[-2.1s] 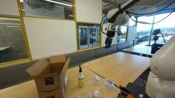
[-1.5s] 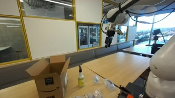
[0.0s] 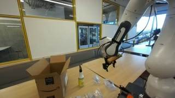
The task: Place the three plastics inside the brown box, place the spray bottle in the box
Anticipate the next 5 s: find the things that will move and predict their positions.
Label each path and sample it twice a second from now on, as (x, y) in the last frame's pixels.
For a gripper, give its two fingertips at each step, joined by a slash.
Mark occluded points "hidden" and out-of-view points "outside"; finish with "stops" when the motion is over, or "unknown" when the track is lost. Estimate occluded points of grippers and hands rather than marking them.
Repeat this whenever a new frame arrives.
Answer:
brown cardboard box: (50, 78) (50, 78) (50, 78) (50, 78) (50, 78) (50, 78) (50, 78) (47, 78) (44, 79) (40, 80) (36, 80)
clear plastic air pillow: (110, 84) (110, 84) (110, 85) (108, 82) (104, 76) (97, 67) (89, 57) (79, 55) (69, 55) (62, 56) (58, 54)
gripper: (114, 67)/(108, 71) (116, 78)/(109, 80) (114, 84)/(108, 85) (110, 83)/(105, 84) (105, 78)/(104, 79) (98, 68)/(97, 68) (89, 57)/(89, 58) (78, 55)/(78, 55) (69, 55)/(68, 55) (62, 59)/(61, 59) (60, 55)/(59, 56)

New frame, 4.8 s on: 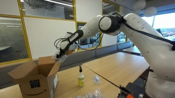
brown cardboard box: (36, 80) (37, 80) (36, 80) (36, 80) (38, 80) (42, 79) (46, 79) (50, 78) stops
clear plastic air pillow: (60, 56) (56, 50) (51, 50) (46, 58) (46, 68) (49, 71) (51, 75) hidden hidden hidden hidden
gripper: (60, 58)/(60, 59) (58, 51)/(57, 52) (52, 52)/(51, 52) (48, 60)/(47, 60) (48, 70)/(47, 70) (52, 77)/(49, 79) (59, 77)/(56, 81) (63, 74)/(61, 78) (66, 63)/(63, 67) (72, 48)/(69, 51) (82, 46)/(78, 49)

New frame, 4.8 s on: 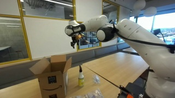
small clear plastic air pillow: (96, 79) (96, 79) (96, 79) (96, 79) (96, 79) (96, 79) (96, 80) (96, 80) (96, 79) (93, 74) (88, 66)
gripper: (78, 45)/(74, 48) (86, 49)/(82, 52) (90, 56)/(85, 59) (98, 67)/(92, 70) (105, 76)/(99, 78) (99, 75)/(93, 75) (98, 77)/(92, 78) (98, 79)/(93, 81) (97, 80)/(95, 81) (95, 77)/(94, 78) (89, 68)/(88, 69)

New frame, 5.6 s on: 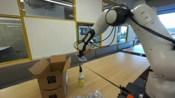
small clear plastic air pillow: (81, 57) (74, 54) (66, 54) (59, 56) (58, 62) (57, 66) hidden hidden hidden hidden hidden
gripper: (82, 58)/(81, 59) (75, 53)/(74, 53) (66, 52)/(65, 53) (59, 57)/(58, 57) (59, 63)/(57, 64) (62, 64)/(58, 67) (64, 62)/(59, 65) (64, 62)/(60, 65) (69, 51)/(65, 55) (78, 48)/(74, 51) (87, 53)/(83, 57)

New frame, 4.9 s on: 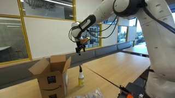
gripper: (84, 51)/(80, 55) (93, 58)/(88, 62) (96, 67)/(91, 70) (100, 73)/(94, 77) (100, 78)/(93, 81) (98, 86)/(91, 88) (100, 91)/(93, 94) (101, 96)/(94, 97) (102, 97)/outside (101, 95)/(94, 97) (101, 95)/(95, 97)

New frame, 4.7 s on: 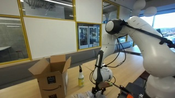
long strip of clear plastic air pillows: (88, 97) (89, 96) (89, 94) (88, 84) (89, 74) (89, 66) (83, 60) (78, 55) (73, 51) (67, 51) (61, 53)
gripper: (102, 95)/(95, 97) (101, 96)/(96, 97) (98, 91)/(97, 92) (96, 76)/(95, 76) (95, 63)/(94, 64) (92, 54)/(91, 55) (86, 49)/(85, 49) (81, 45)/(80, 45) (74, 42)/(73, 42) (66, 40)/(66, 41) (60, 47)/(59, 47)

